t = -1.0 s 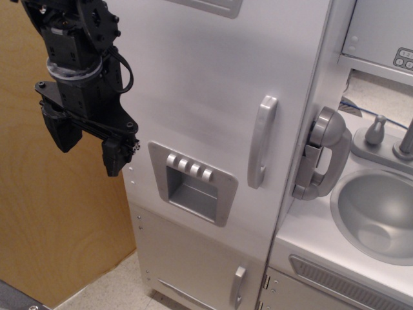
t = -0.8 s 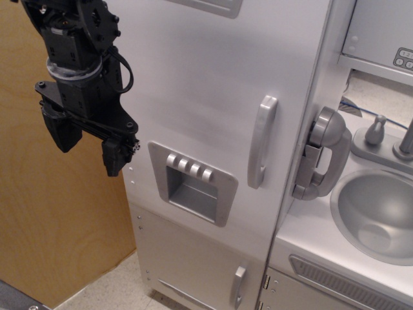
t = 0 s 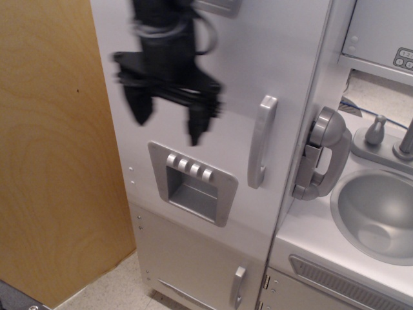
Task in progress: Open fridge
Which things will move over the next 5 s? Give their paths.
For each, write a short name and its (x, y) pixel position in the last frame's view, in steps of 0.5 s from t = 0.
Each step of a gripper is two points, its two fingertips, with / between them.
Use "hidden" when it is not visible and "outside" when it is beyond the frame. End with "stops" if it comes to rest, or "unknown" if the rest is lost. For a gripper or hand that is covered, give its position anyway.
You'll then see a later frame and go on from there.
white fridge door with handle and dispenser: (208, 111) (208, 111) (208, 111) (208, 111) (199, 118) (188, 126) (177, 134) stops
black robot gripper: (141, 125)/(194, 145) (200, 140)/(255, 161) (217, 148)/(268, 168) (230, 145)/(269, 162) (211, 155)/(245, 172) (183, 168)/(215, 186) (156, 181)/(185, 200) (160, 210)/(210, 241) (224, 238)/(283, 277) (279, 231)/(344, 266) (265, 182)/(325, 203)

